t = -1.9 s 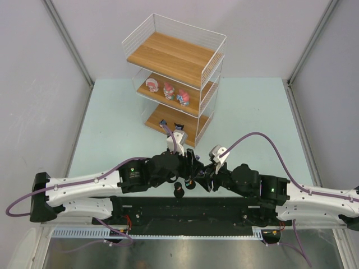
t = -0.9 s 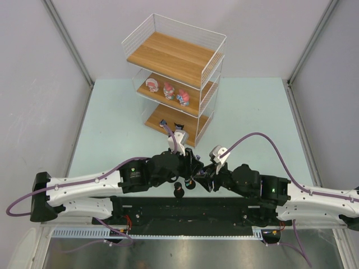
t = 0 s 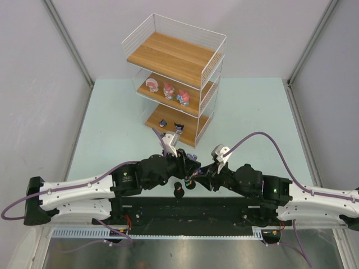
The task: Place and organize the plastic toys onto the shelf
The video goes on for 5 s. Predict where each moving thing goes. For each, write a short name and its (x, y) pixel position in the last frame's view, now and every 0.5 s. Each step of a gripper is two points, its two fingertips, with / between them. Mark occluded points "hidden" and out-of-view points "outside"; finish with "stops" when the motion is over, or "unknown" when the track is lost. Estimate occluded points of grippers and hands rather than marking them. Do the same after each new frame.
purple bunny toy: (195, 165) (195, 165) (195, 164) (196, 164) (197, 164) (186, 161) (153, 125) (152, 73) (166, 52) (174, 50) (179, 53)
robot's left gripper: (194, 161)/(200, 163) (194, 161)/(200, 163) (192, 159)/(207, 164) (195, 163)/(206, 166) (197, 164)/(203, 166) (189, 161)/(195, 163) (153, 124)/(160, 127) (147, 65)/(156, 70) (169, 46)/(176, 51) (175, 43)/(182, 48) (180, 50)/(186, 55)
robot's right gripper: (195, 174)/(199, 170) (195, 174)/(199, 169) (196, 174)/(200, 168) (196, 174)/(201, 168) (197, 174)/(201, 168) (198, 176)/(211, 160) (207, 172)/(221, 156) (207, 173)/(222, 158) (211, 171)/(226, 156) (212, 169)/(227, 154) (212, 168)/(227, 154)

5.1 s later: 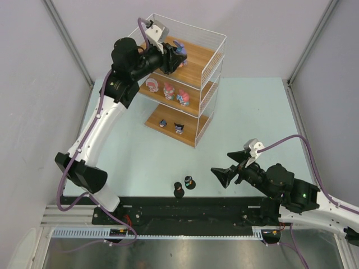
robot's left gripper: (180, 50)/(186, 55) (182, 52)/(188, 57) (182, 52)/(188, 57) (183, 55)/(188, 60) (183, 55)/(190, 61) (182, 55)/(192, 64) (174, 57)/(188, 70) (145, 92)/(162, 103) (158, 160)/(173, 165) (167, 184)/(183, 187) (168, 186)/(180, 185)
robot's right gripper: (212, 168)/(227, 154) (211, 168)/(227, 154) (211, 168)/(226, 154) (211, 168)/(226, 154) (211, 168)/(226, 154) (211, 169)/(226, 154) (211, 169)/(226, 154) (205, 168)/(222, 155) (201, 171)/(217, 161) (208, 165)/(225, 158) (210, 165)/(227, 158)

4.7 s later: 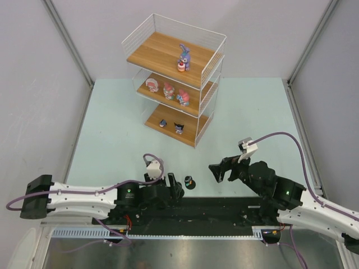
black-haired figurine in black: (178, 190) (178, 190) (178, 190) hidden hidden hidden hidden hidden hidden hidden (150, 121)
robot's left gripper: (165, 186)/(181, 187) (169, 187)/(180, 187) (171, 187)/(181, 186) (173, 187)/(183, 186) (174, 188)/(183, 186) (173, 188)/(182, 186) (175, 187)/(183, 186) (176, 187)/(182, 186) (175, 185)/(181, 185) (175, 175)/(181, 176) (144, 119)/(151, 121)

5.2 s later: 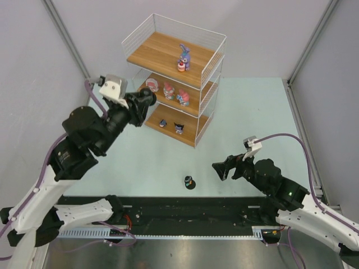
black-haired figurine in black: (148, 97) (142, 43) (151, 41) (157, 46) (161, 53) (165, 57) stops
robot's left gripper: (143, 93)/(151, 96) (137, 39)/(145, 43) (147, 36)/(153, 39) (154, 42)/(159, 44) (157, 48)/(162, 50) (162, 52)/(168, 53) (160, 53)/(166, 54) (161, 53)/(167, 54) (163, 55)/(169, 55) (162, 55)/(171, 57) (161, 57)/(173, 59)

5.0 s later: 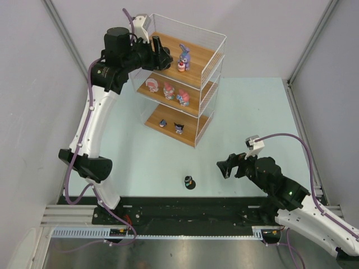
black and teal figurine: (190, 183) (190, 183) (190, 183) (190, 183) (190, 183) (190, 183) (190, 183) (191, 182) (194, 179) (197, 177) (194, 182)
robot's left gripper: (161, 57)/(173, 59) (157, 54)/(170, 56) (132, 76)/(148, 79) (167, 155)/(181, 157) (181, 172)/(194, 173) (184, 175)/(195, 176) (185, 177)/(195, 179) (187, 179)/(193, 181) (192, 175)/(196, 180) (196, 171)/(197, 177) (196, 177)/(196, 183)

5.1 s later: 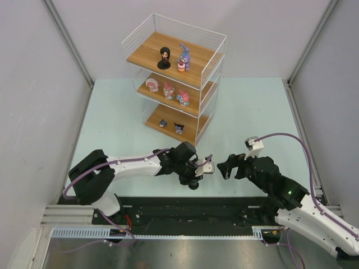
robot's left gripper: (195, 178)/(195, 184) (196, 175)/(196, 185) (196, 166)/(198, 182) (185, 165)/(200, 174) (185, 175)/(203, 177) (185, 176)/(203, 178) (187, 178)/(203, 181) (188, 180)/(202, 182) (191, 181)/(199, 182) (192, 181)/(197, 182) (193, 181)/(195, 181)

